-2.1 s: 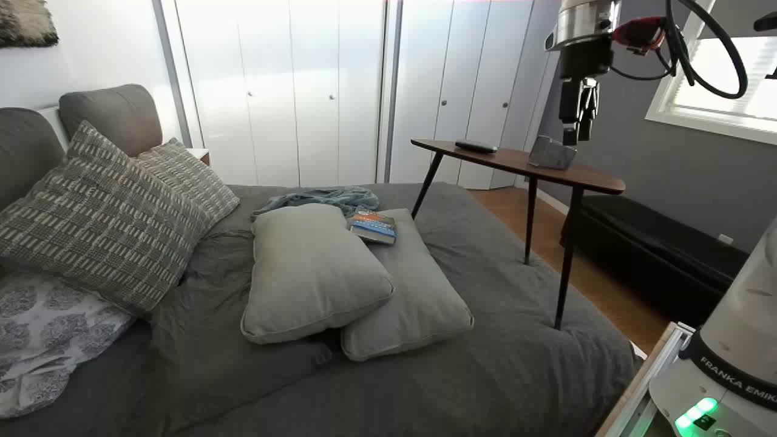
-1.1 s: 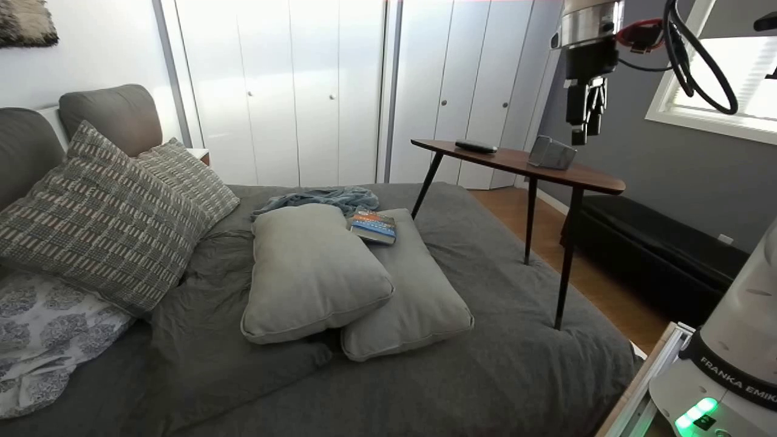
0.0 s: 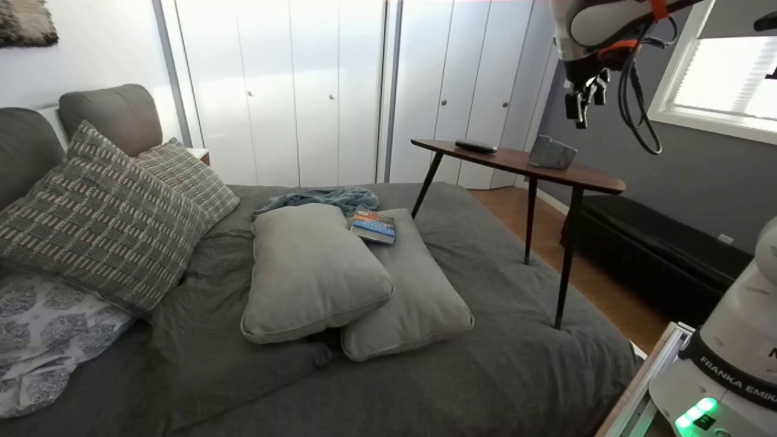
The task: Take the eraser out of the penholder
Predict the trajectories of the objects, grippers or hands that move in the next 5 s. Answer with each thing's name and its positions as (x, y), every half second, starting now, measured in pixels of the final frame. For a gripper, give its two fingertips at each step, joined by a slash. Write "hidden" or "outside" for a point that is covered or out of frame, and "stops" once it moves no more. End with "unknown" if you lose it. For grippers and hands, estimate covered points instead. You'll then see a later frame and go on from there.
gray mesh penholder: (551, 153) (551, 153) (551, 153) (551, 153) (551, 153) (551, 153) (551, 153) (553, 153) (553, 149) (548, 135) (542, 117)
gripper: (600, 104)/(582, 126) (598, 105)/(581, 127) (599, 100)/(579, 123) (586, 94)/(566, 118) (560, 100)/(541, 122) (562, 114)/(543, 136) (564, 119)/(547, 142) (567, 130)/(557, 144) (563, 132)/(561, 134) (554, 118)/(553, 120) (542, 92)/(542, 94)

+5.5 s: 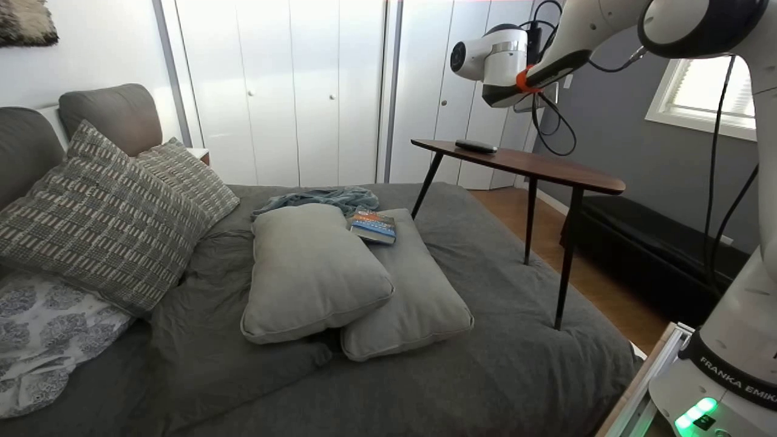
gray mesh penholder: (535, 97) (549, 103) (533, 114) (536, 115) (533, 115) (531, 115) (537, 113) (548, 108) (547, 103) (534, 101) (522, 101)
gripper: (538, 77)/(538, 79) (551, 83)/(551, 85) (532, 95)/(532, 97) (530, 95)/(531, 97) (532, 94)/(533, 96) (532, 97)/(534, 98) (536, 93)/(537, 95) (550, 88)/(550, 90) (549, 78)/(548, 80) (546, 87)/(545, 89) (536, 86)/(535, 87)

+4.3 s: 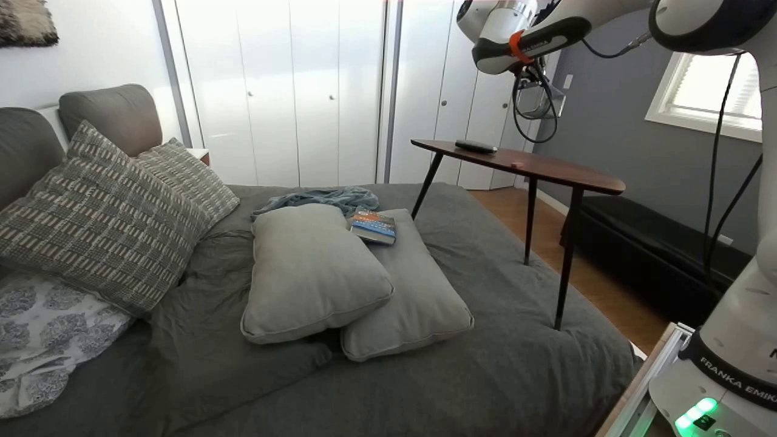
gray mesh penholder: (541, 102) (526, 101) (521, 102) (524, 104) (533, 113) (552, 119) (566, 129) (565, 138) (563, 141) (575, 145) (588, 149)
gripper: (547, 81)/(546, 83) (538, 84)/(536, 86) (537, 88)/(535, 90) (539, 93)/(537, 93) (545, 99)/(543, 100) (570, 106)/(567, 106) (590, 123)/(588, 122) (588, 135)/(586, 134) (582, 136)/(580, 135) (590, 139)/(588, 138) (610, 148)/(608, 147)

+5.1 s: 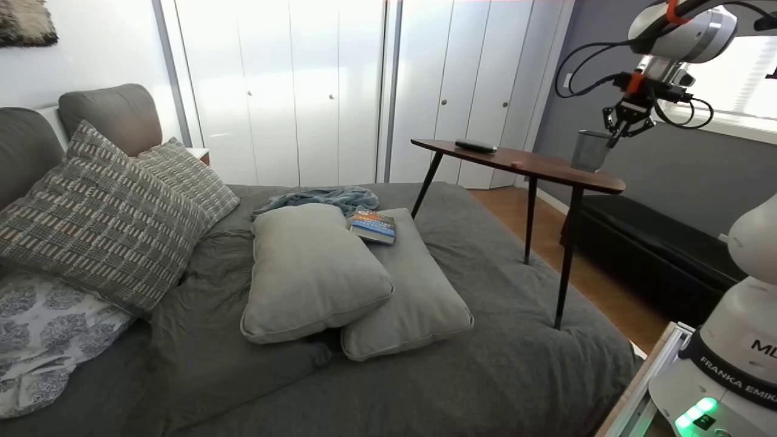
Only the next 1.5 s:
gripper: (612, 148)/(610, 147) (611, 153)/(609, 152) (618, 156)/(602, 151) (627, 120)/(594, 111)

